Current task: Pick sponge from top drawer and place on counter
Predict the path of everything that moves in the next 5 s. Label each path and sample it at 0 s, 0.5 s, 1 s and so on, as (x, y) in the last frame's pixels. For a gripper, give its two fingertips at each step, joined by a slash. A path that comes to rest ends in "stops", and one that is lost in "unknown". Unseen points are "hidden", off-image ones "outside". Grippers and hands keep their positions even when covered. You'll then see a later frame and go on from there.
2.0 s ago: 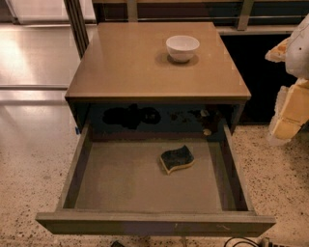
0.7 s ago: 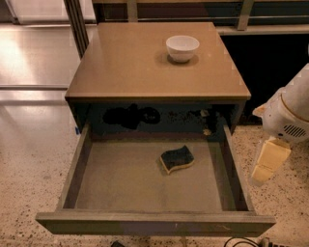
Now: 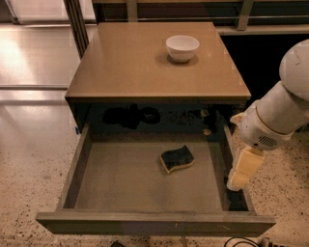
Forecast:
robot gripper: (233, 188)/(231, 120) (217, 189)/(213, 122) (204, 192)/(200, 128) (187, 196)/(184, 135) (173, 193)/(172, 138) (172, 192)/(172, 141) (172, 193)/(173, 144) (172, 195)/(174, 146) (172, 195)/(174, 146) (172, 195)/(174, 148) (171, 193)/(174, 150)

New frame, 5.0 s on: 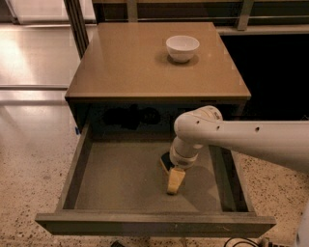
green and yellow sponge: (177, 161) (177, 163) (176, 164) (177, 167) (177, 171) (174, 157) (172, 134) (166, 105) (164, 84) (161, 82) (155, 76)
robot gripper: (171, 193)/(174, 150) (171, 190)/(174, 153) (171, 191)/(174, 154) (171, 187)/(174, 161) (172, 184)/(174, 169) (170, 169)/(171, 156) (170, 145)/(169, 132) (164, 116)/(163, 103) (162, 96)/(161, 82) (159, 94)/(158, 79) (154, 88)/(153, 74)

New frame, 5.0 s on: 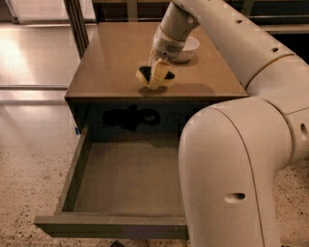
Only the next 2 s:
green and yellow sponge: (155, 76) (150, 79) stops
robot gripper: (154, 88)/(153, 74) (148, 90)/(148, 77) (146, 91)/(146, 78) (146, 91)/(145, 76) (145, 91)/(142, 71)

